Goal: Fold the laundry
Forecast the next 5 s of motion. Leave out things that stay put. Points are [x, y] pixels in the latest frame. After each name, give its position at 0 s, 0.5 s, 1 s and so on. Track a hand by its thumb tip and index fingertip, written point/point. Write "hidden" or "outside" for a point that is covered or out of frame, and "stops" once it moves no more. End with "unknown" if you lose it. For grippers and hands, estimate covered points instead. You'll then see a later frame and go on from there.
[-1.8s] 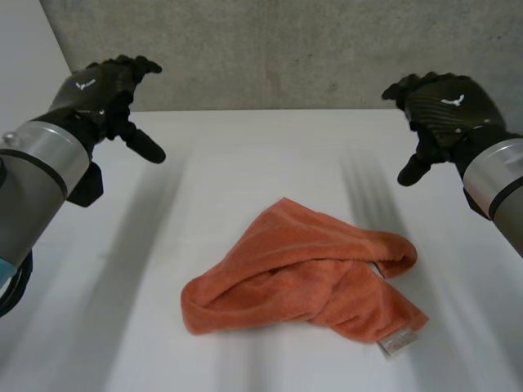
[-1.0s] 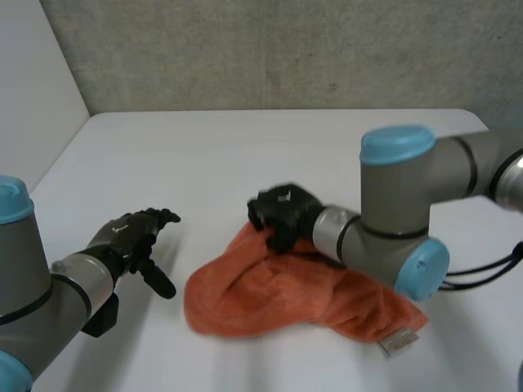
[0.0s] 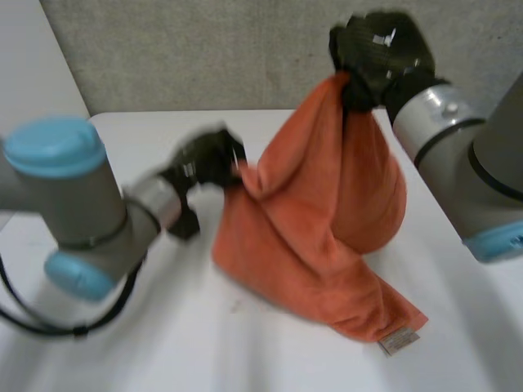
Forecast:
orange towel: [315, 219] [290, 217] [292, 237] [294, 247] [296, 242] [316, 244] [312, 246] [307, 231] [296, 150] [286, 69] [290, 112]
left robot hand: [237, 180]/[243, 165] [206, 181]/[212, 162] [199, 240]/[208, 221] [196, 269]/[204, 251] [195, 267]/[203, 249] [224, 291]/[250, 216] [199, 262]/[242, 205] [177, 224]/[230, 182] [165, 149]/[199, 118] [152, 74]/[168, 54] [165, 127]/[179, 102]
right robot hand: [347, 94]/[340, 72] [378, 241]/[344, 194] [357, 255]/[319, 208] [351, 251]/[324, 221] [353, 229]/[333, 211] [381, 235]/[362, 214] [380, 243]/[361, 222] [384, 232]/[364, 211] [402, 140]/[387, 123] [421, 48]/[409, 35] [410, 109]/[397, 87]

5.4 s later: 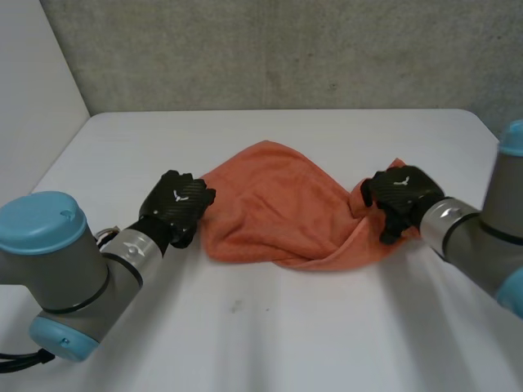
orange towel: [300, 212] [318, 220] [321, 222] [319, 220] [317, 217] [314, 215] [311, 215] [312, 214] [295, 209] [290, 198] [278, 185]
left robot hand: [189, 238]/[212, 199] [188, 242]/[211, 202] [188, 242]/[211, 202] [186, 243]/[207, 202] [184, 246]/[202, 202] [176, 245]/[193, 200] [154, 234]/[169, 193] [164, 214]/[173, 194] [98, 171]/[103, 153] [102, 160]/[110, 143] [106, 167]/[113, 151]
right robot hand: [385, 239]/[368, 203] [402, 249]/[381, 210] [416, 303]/[395, 261] [429, 293]/[412, 258] [440, 265]/[429, 240] [453, 242]/[446, 225] [465, 242]/[459, 225] [464, 244]/[457, 227] [500, 222]/[490, 207] [477, 161]/[465, 145] [452, 155]/[442, 139]

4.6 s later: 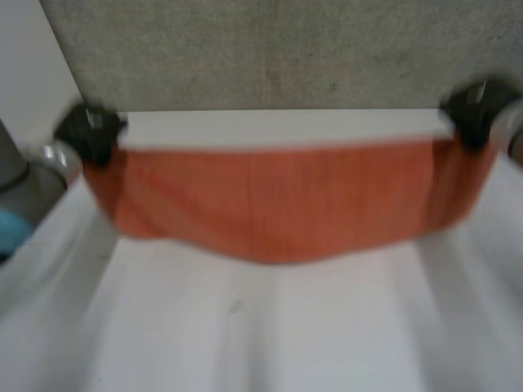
orange towel: [290, 196] [275, 182] [266, 184] [279, 196] [282, 12] [283, 135] [284, 230] [287, 213] [290, 215] [293, 218] [294, 217]
left robot hand: [108, 159]/[117, 143] [106, 169]/[112, 153] [101, 176]/[104, 161] [84, 173]/[90, 158] outside outside [91, 256]/[101, 239] [123, 198]/[133, 179] [137, 206]/[155, 160] [146, 227]/[167, 160] [150, 237]/[168, 167]
right robot hand: [469, 147]/[456, 131] [448, 157]/[438, 141] [439, 173]/[430, 158] [469, 204]/[455, 190] outside outside [480, 276]/[463, 263] [440, 192]/[429, 175] [440, 210]/[425, 167] [448, 240]/[434, 192] [454, 239]/[446, 221]

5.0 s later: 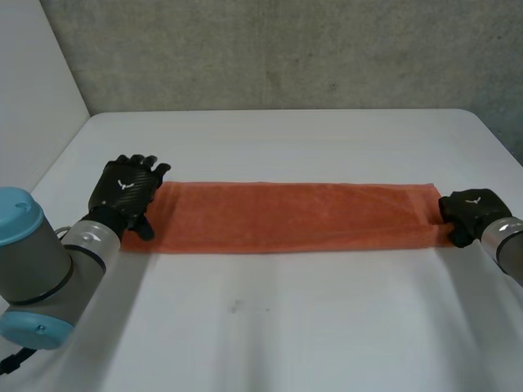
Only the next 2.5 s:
orange towel: [294, 217] [361, 231] [276, 229] [273, 230] [274, 230] [246, 232]
left robot hand: [150, 237]/[168, 167] [147, 239]/[166, 169] [146, 238]/[165, 168] [172, 236]/[195, 163] [177, 237]/[202, 163] [162, 211]/[174, 131]
right robot hand: [454, 239]/[446, 221] outside [219, 255]/[188, 219] [345, 270]/[326, 231] [378, 234]/[367, 209] [254, 275]/[219, 230]

